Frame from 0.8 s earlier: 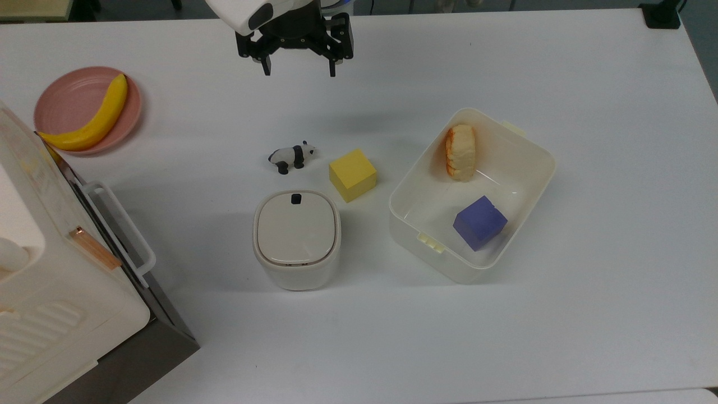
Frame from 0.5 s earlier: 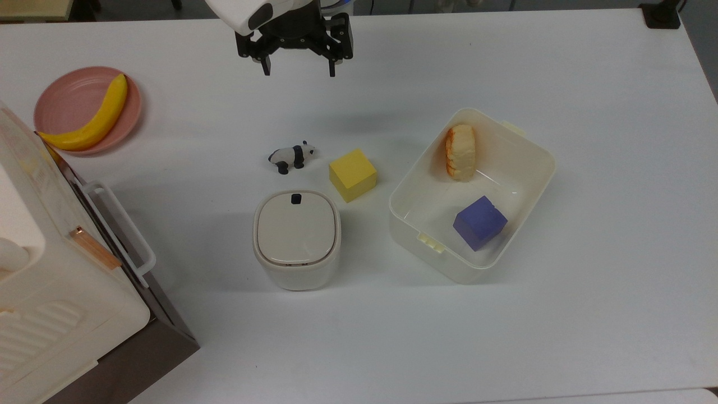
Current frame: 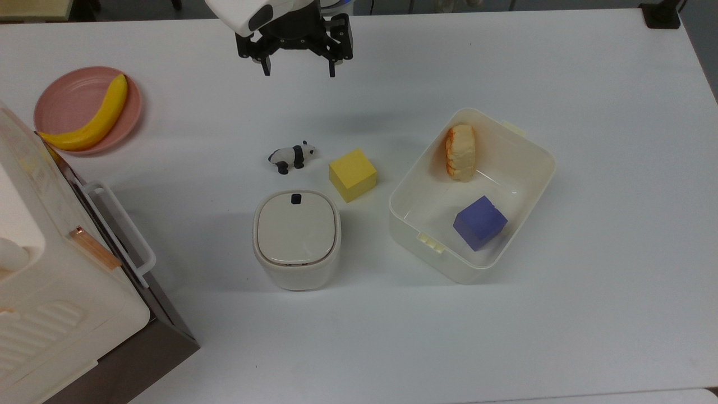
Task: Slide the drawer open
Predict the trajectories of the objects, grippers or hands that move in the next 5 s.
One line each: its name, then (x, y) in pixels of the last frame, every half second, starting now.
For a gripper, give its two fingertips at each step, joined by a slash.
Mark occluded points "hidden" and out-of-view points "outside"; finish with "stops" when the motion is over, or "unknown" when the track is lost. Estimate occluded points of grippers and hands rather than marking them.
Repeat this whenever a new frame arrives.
wooden drawer with white handle: (61, 263) (61, 263) (61, 263) (61, 263) (61, 263) (61, 263) (61, 263) (93, 243) (125, 225) (144, 214) (144, 214)
gripper: (271, 72)/(330, 73) (272, 75)/(330, 76) (273, 77)/(331, 77) (265, 88)/(323, 80) (184, 144)/(239, 136) (139, 189)/(194, 185) (105, 214)/(161, 213) (123, 220)/(177, 217) (198, 193)/(247, 183) (244, 176)/(296, 163) (276, 111)/(336, 109)

